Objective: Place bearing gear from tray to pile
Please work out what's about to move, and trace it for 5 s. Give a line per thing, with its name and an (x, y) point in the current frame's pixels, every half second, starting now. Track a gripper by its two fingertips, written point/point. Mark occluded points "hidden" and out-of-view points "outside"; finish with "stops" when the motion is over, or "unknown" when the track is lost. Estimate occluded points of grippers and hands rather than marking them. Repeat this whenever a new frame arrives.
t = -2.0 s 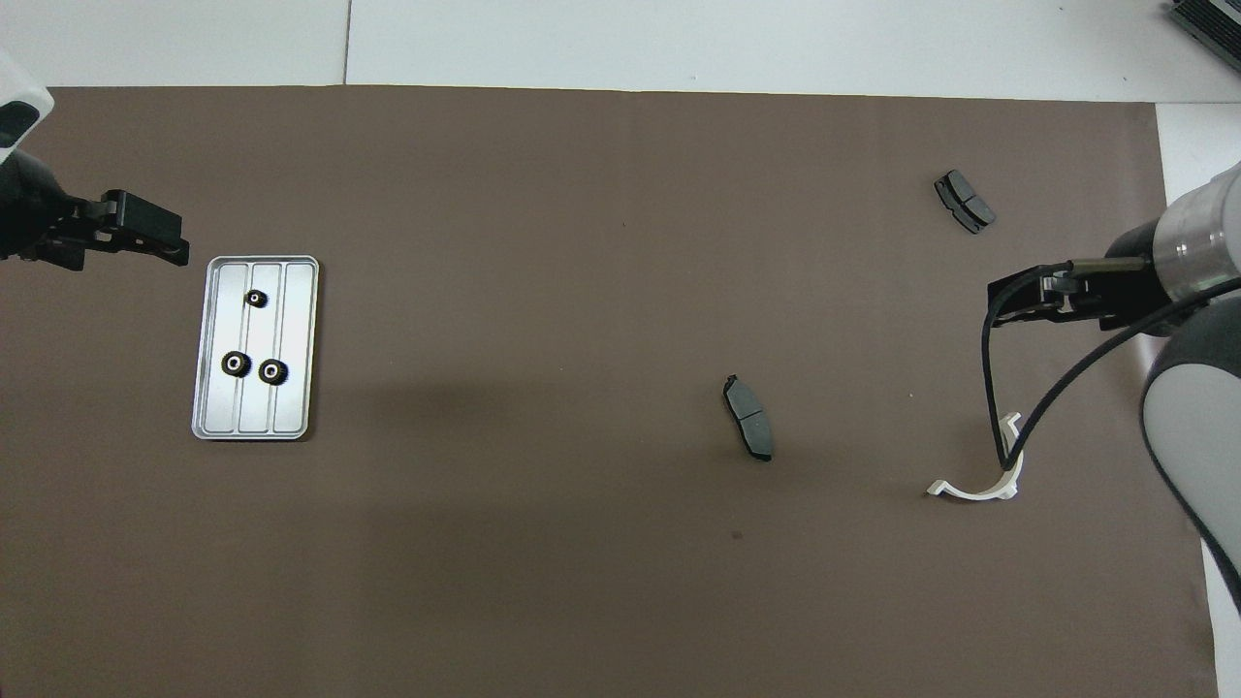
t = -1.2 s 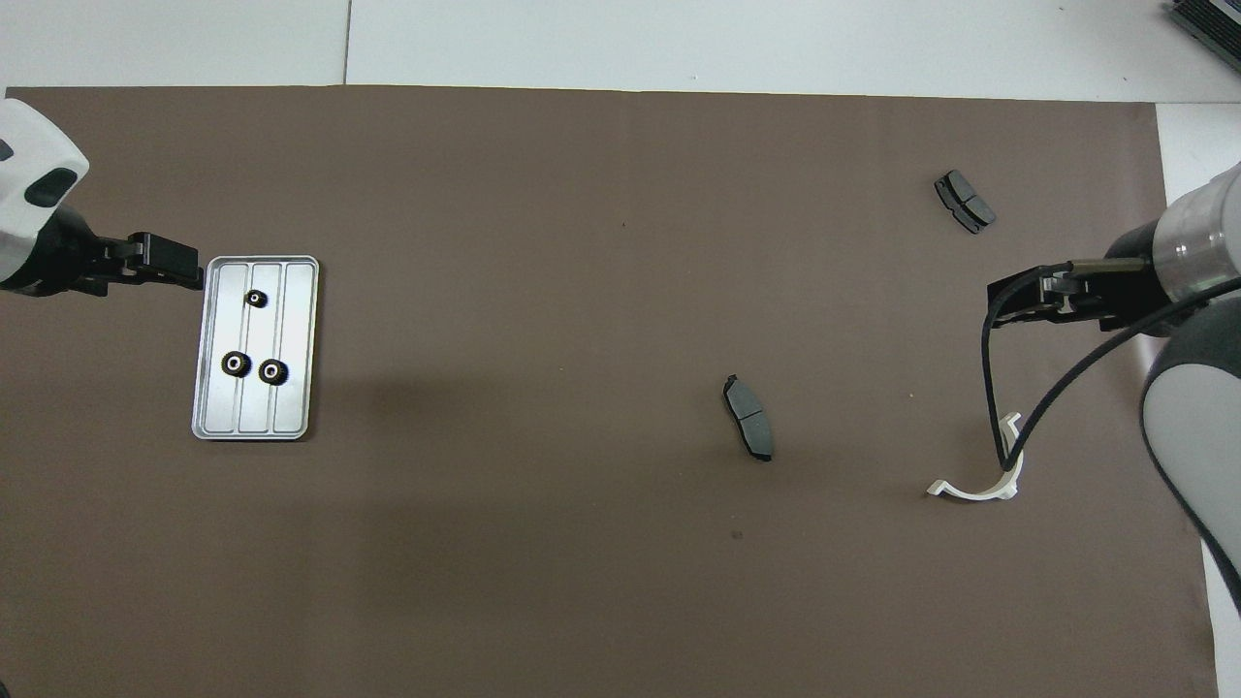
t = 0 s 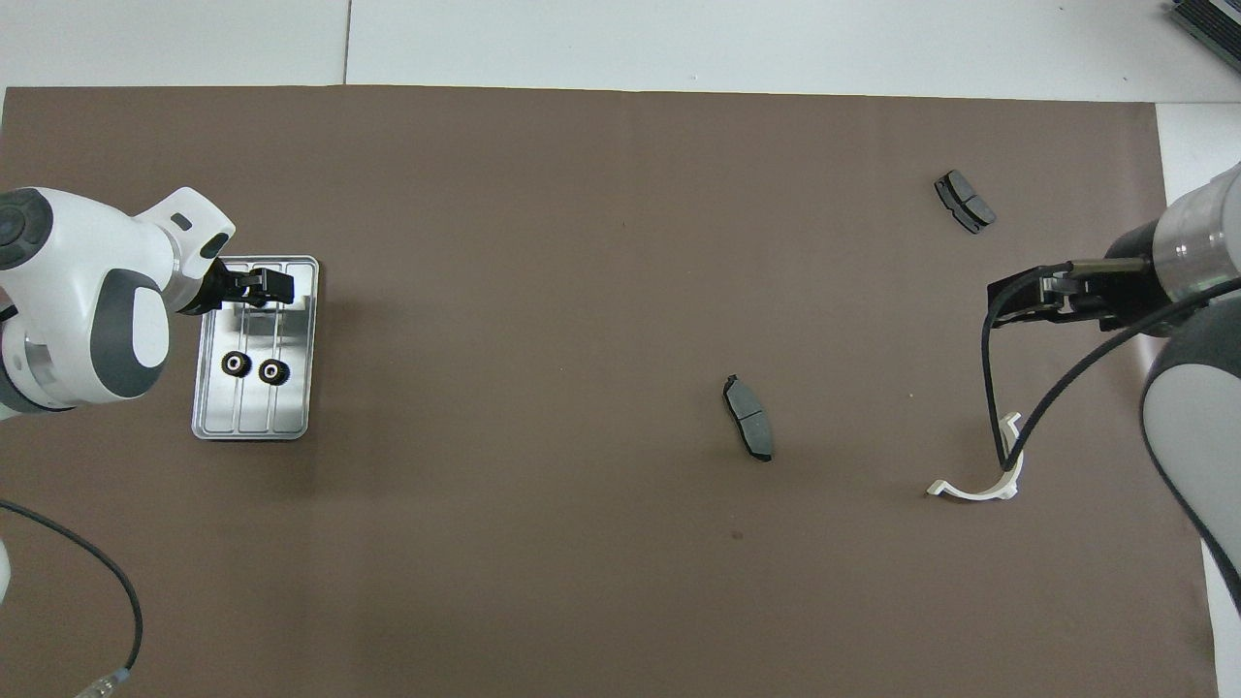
small black bearing gear: (256, 299) (256, 299) (256, 299) (256, 299) (256, 299) (256, 299) (255, 289) (299, 265) (413, 260) hidden hidden
robot's left gripper: (285, 293)/(219, 299) (285, 304)/(231, 309) (275, 301)/(239, 303) (274, 295)/(239, 297) (270, 292)/(245, 293) (264, 292)/(246, 292) (263, 289)/(246, 290) (279, 248)/(261, 249) (472, 275)/(454, 279) (630, 337)/(612, 339) (656, 343)/(620, 347)

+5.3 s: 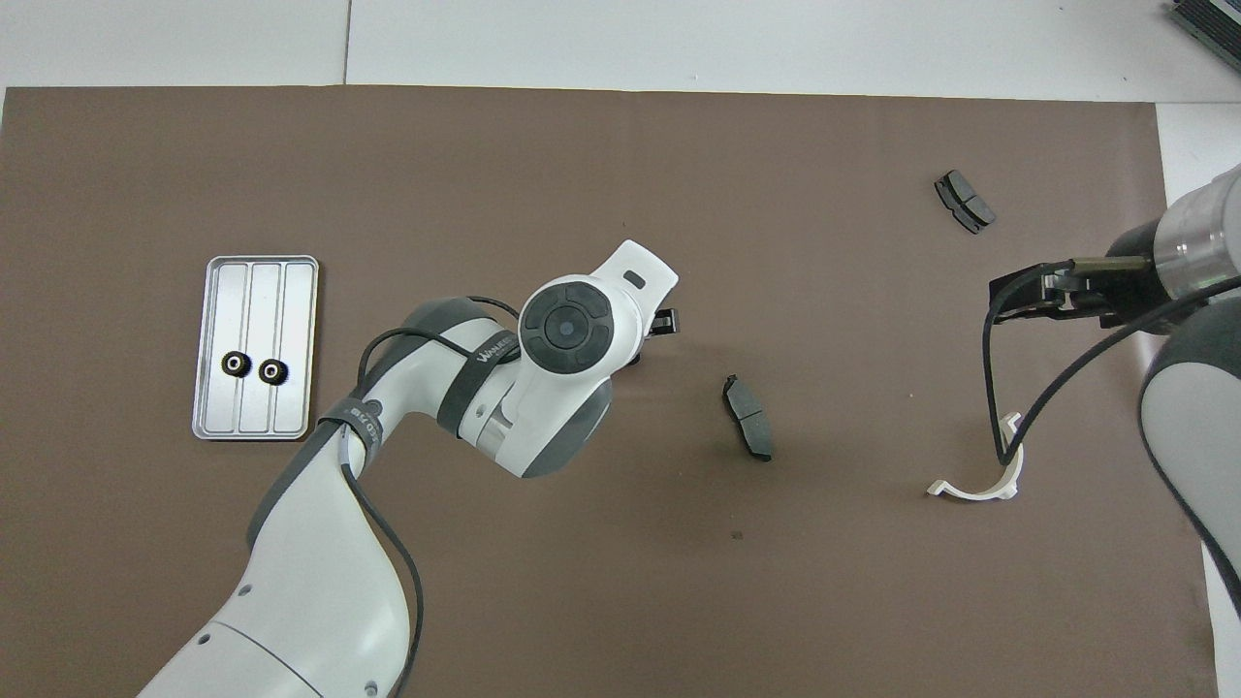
black bearing gear: (273, 370) (273, 370) (273, 370) (273, 370) (273, 370) (273, 370) (273, 370) (274, 368) (275, 363) (291, 344) (343, 308)
robot's left gripper: (651, 321)/(590, 330) (416, 236)/(352, 253) (308, 290)/(241, 299) (287, 343)/(227, 358) (290, 345)/(238, 366) (295, 349)/(246, 369) (292, 352)/(250, 371) (288, 352)/(257, 366) (284, 353)/(261, 363) (279, 329)/(255, 339) (404, 299)/(379, 307)
robot's right gripper: (1103, 313)/(999, 310) (1005, 309)/(909, 310) (832, 330)/(752, 337) (722, 361)/(650, 369) (673, 358)/(606, 364) (661, 352)/(612, 354) (658, 355)/(624, 356) (647, 351)/(631, 351) (730, 302)/(712, 301) (861, 284)/(844, 285) (884, 273)/(867, 275)

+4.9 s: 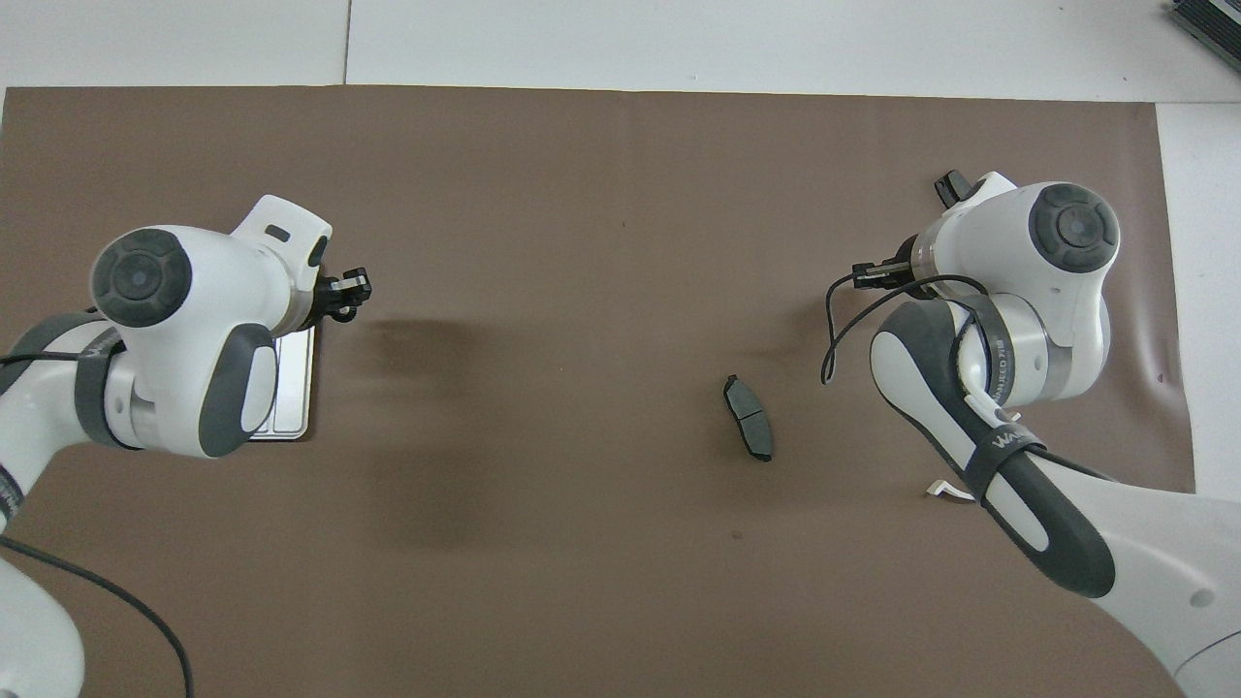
black bearing gear: (343, 308) hidden hidden (586, 363) (586, 363) (586, 363) (586, 363) hidden hidden hidden hidden
robot's left gripper: (356, 294)/(331, 302) (549, 339)/(523, 344) (599, 345)/(574, 348) (614, 333)/(550, 342) (397, 248)/(330, 267) (262, 279)/(191, 293) (265, 334)/(206, 344) (257, 354)/(205, 365) (259, 353)/(212, 363) (255, 351)/(221, 359) (252, 349)/(226, 354)
robot's right gripper: (889, 275)/(873, 277) (873, 274)/(853, 276) (899, 258)/(834, 264) (915, 262)/(843, 267) (847, 286)/(775, 289) (723, 317)/(651, 325) (632, 340)/(565, 348) (622, 349)/(564, 357) (617, 355)/(573, 361) (605, 356)/(580, 359) (651, 315)/(625, 315)

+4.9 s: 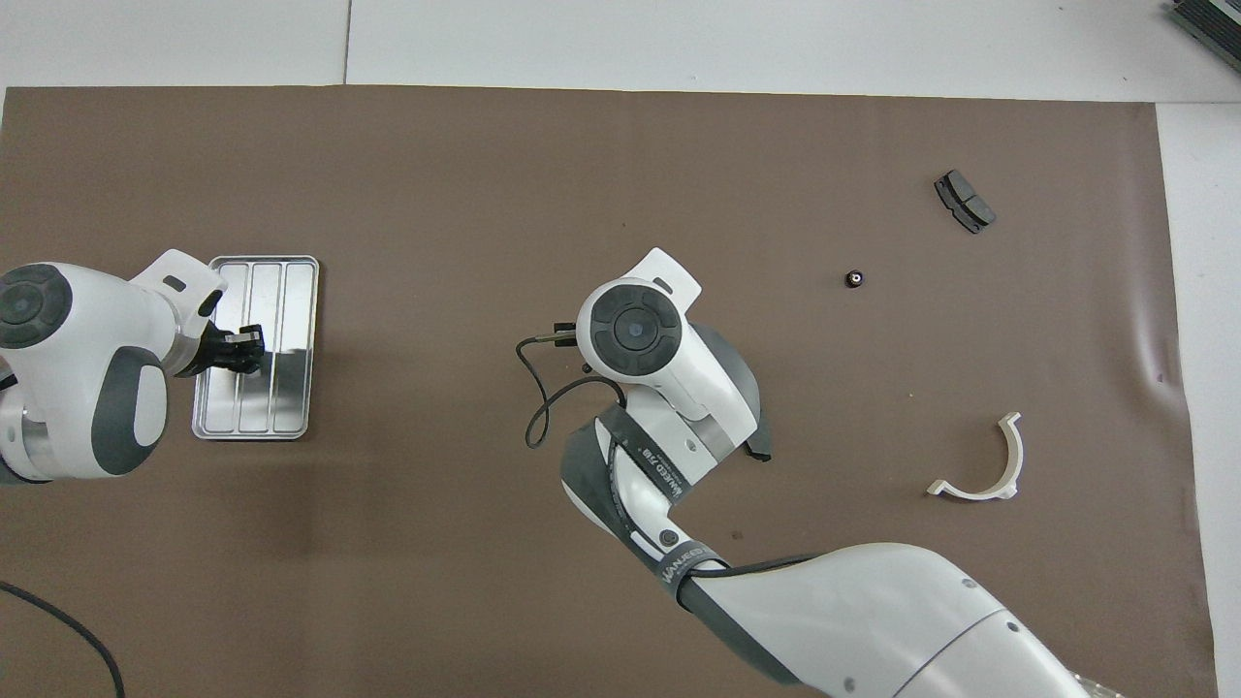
black bearing gear: (239, 361) (254, 330) (411, 329) (572, 328) hidden (572, 345) (572, 345) (572, 345) hidden hidden hidden
robot's left gripper: (250, 350)/(224, 356) (263, 322)/(236, 328) (427, 297)/(402, 304) (562, 326)/(536, 333) (585, 334)/(551, 342) (544, 288)/(477, 308) (301, 221)/(224, 241) (216, 258)/(128, 266) (178, 320)/(77, 328) (215, 334)/(115, 341) (217, 316)/(119, 322)
robot's right gripper: (630, 330)/(604, 331) (751, 300)/(725, 298) (871, 293)/(844, 296) (934, 306)/(909, 310) (939, 318)/(892, 328) (904, 301)/(833, 311) (796, 325)/(726, 331) (683, 340)/(615, 347) (632, 341)/(567, 349) (615, 349)/(556, 359) (606, 339)/(550, 348)

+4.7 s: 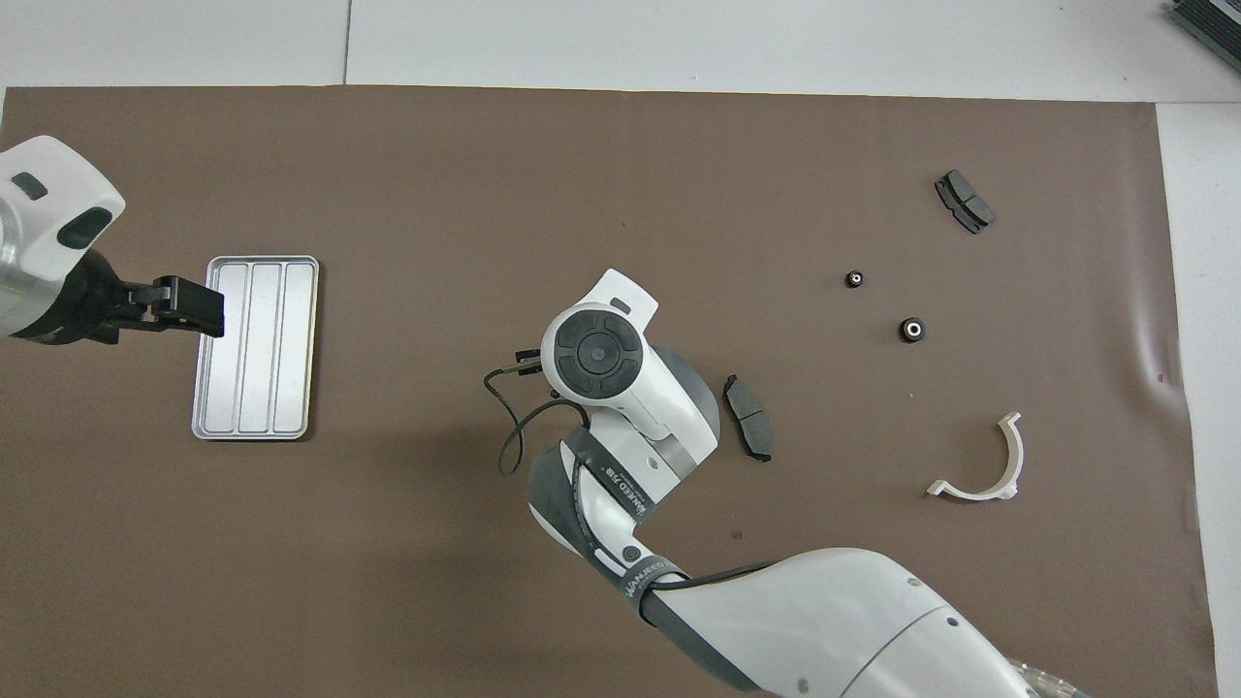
robot's right gripper: (610, 347)/(553, 357) (603, 338)/(549, 346) (593, 338)/(565, 343) (593, 330)/(569, 334) (671, 276)/(645, 278) (818, 289)/(791, 291) (880, 325)/(854, 328) (891, 350)/(866, 353) (901, 349)/(845, 355) (959, 303)/(881, 307) (1085, 298)/(988, 290)

